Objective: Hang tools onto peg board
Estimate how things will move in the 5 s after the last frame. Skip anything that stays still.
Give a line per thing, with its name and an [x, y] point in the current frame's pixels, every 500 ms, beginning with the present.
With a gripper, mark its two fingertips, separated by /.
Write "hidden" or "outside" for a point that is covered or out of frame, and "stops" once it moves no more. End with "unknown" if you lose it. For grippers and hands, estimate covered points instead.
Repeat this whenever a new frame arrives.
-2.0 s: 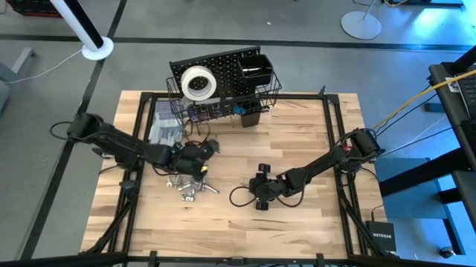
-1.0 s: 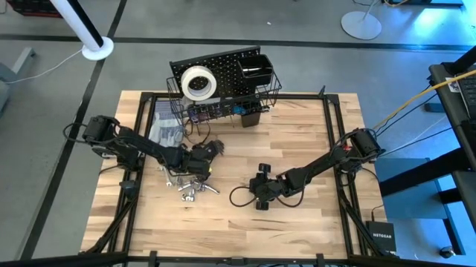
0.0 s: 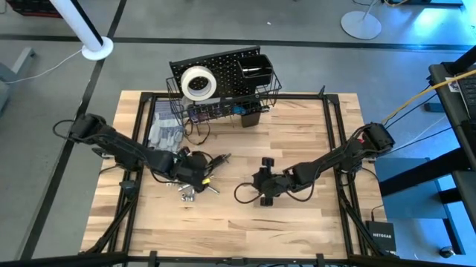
black-handled screwdriver: [219, 160] [220, 168] [225, 177] [225, 179] [225, 180] [221, 174] [209, 112] [202, 84] hidden hidden hidden
white tape roll: [199, 83] [199, 83] [199, 83] [199, 83] [199, 83] [199, 83] [199, 83] [199, 83] [207, 89] [213, 92] [213, 92]
robot's left gripper: [206, 168]/[206, 168] [205, 174]/[205, 174] [209, 180]/[209, 181] [212, 181]/[213, 181] [213, 181]/[213, 184] [199, 171]/[200, 177] [198, 149]/[199, 156] [198, 128]/[201, 134] [198, 123]/[201, 128] [197, 121]/[201, 127] [199, 126]/[202, 132]
robot's right gripper: [252, 185]/[253, 176] [243, 173]/[244, 163] [236, 181]/[234, 169] [225, 186]/[223, 174] [224, 183]/[223, 177] [233, 170]/[232, 163] [226, 114]/[227, 105] [215, 84]/[218, 76] [218, 85]/[223, 72] [219, 83]/[224, 69] [234, 103]/[237, 86]

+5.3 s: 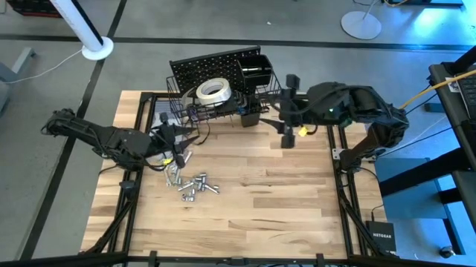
robot's left gripper: [197, 129]/[199, 135] [187, 117]/[189, 125] [181, 132]/[183, 139] [175, 119]/[177, 126] [160, 74]/[165, 83] [192, 62]/[197, 74] [207, 78]/[209, 89] [195, 72]/[198, 84] [176, 130]/[177, 141] [175, 167]/[178, 176] [180, 181]/[185, 188]
robot's right gripper: [260, 118]/[261, 102] [288, 121]/[290, 106] [280, 134]/[282, 121] [274, 141]/[276, 129] [274, 140]/[276, 128] [274, 141]/[277, 129] [274, 147]/[276, 136] [273, 147]/[276, 136] [270, 152]/[272, 140] [269, 152]/[271, 141] [260, 158]/[261, 147]

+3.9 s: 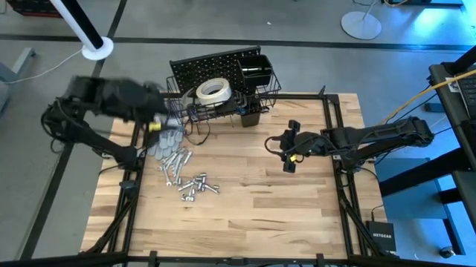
small chrome socket: [192, 199] hidden hidden hidden hidden hidden [222, 177] [225, 176] [228, 162] [240, 113] [252, 65]
robot's left gripper: [177, 117]/[178, 128] [174, 164]/[177, 173] [179, 181]/[184, 188] [182, 185]/[186, 192] [181, 185]/[183, 188] [193, 185]/[194, 187] [222, 177]/[222, 180] [225, 174]/[226, 178] [224, 169]/[225, 176] [212, 168]/[215, 176] [209, 167]/[212, 174]
robot's right gripper: [271, 151]/[273, 140] [270, 152]/[271, 141] [262, 157]/[263, 146] [259, 159]/[261, 149] [257, 159]/[259, 149] [254, 170]/[255, 159] [227, 184]/[226, 172] [224, 177]/[223, 169] [225, 166]/[225, 164] [244, 114]/[245, 112] [255, 51]/[257, 49]

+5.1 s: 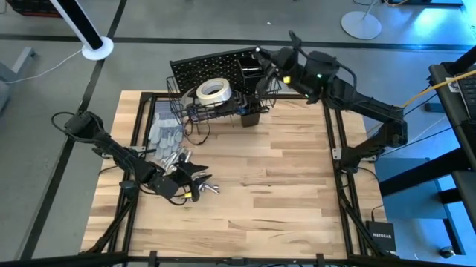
small chrome socket: [254, 56] [255, 63] [256, 70] stops
small chrome socket: [216, 187] [216, 187] [216, 187] [216, 187] [216, 187] [216, 187] hidden hidden [226, 183] [224, 182] [222, 179]
robot's left gripper: [209, 168]/[212, 175] [209, 168]/[212, 175] [209, 168]/[212, 175] [208, 170]/[210, 177] [204, 175]/[206, 182] stops
robot's right gripper: [254, 51]/[255, 49] [250, 57]/[258, 49] [249, 135]/[249, 123] [231, 182]/[230, 173] [217, 188]/[218, 180] [216, 189]/[217, 181] [218, 186]/[218, 182] [220, 182]/[220, 172] [224, 185]/[222, 175] [222, 183]/[221, 176] [222, 178]/[222, 176]

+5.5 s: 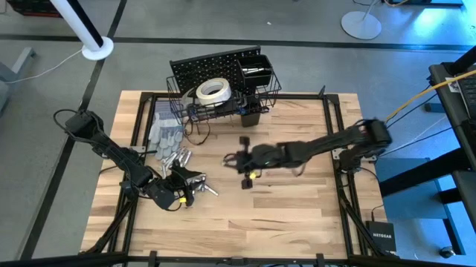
small chrome socket: [225, 163] [240, 106] [255, 59] [257, 66] stops
long chrome socket: [210, 190] [210, 190] [210, 190] [210, 190] [210, 190] [210, 190] [210, 190] [210, 189] [212, 185] [220, 167] [232, 122]
robot's right gripper: [225, 163]/[224, 160] [237, 104]/[238, 101] [256, 56]/[259, 52] [253, 62]/[260, 53] [242, 147]/[242, 134] [228, 188]/[228, 178] [214, 195]/[215, 183] [216, 191]/[217, 184] [217, 187]/[217, 185] [222, 172]/[223, 169] [236, 125]/[238, 122]

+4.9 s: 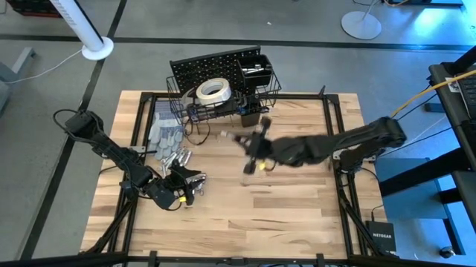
long chrome socket: [229, 136] [246, 74] [254, 54] [254, 61] [252, 71] stops
robot's left gripper: [202, 173]/[205, 179] [202, 173]/[205, 179] [202, 173]/[205, 179] [202, 173]/[205, 179] [202, 173]/[205, 179] [202, 173]/[205, 179] [202, 171]/[205, 178] [202, 173]/[205, 179] [193, 167]/[197, 173] stops
robot's right gripper: [233, 137]/[234, 134] [252, 71]/[255, 68] [260, 59]/[262, 56] [258, 63]/[260, 61] [255, 64]/[262, 57] [246, 122]/[248, 112] [238, 176]/[238, 168] [219, 178]/[220, 168] [203, 174]/[204, 166] stops

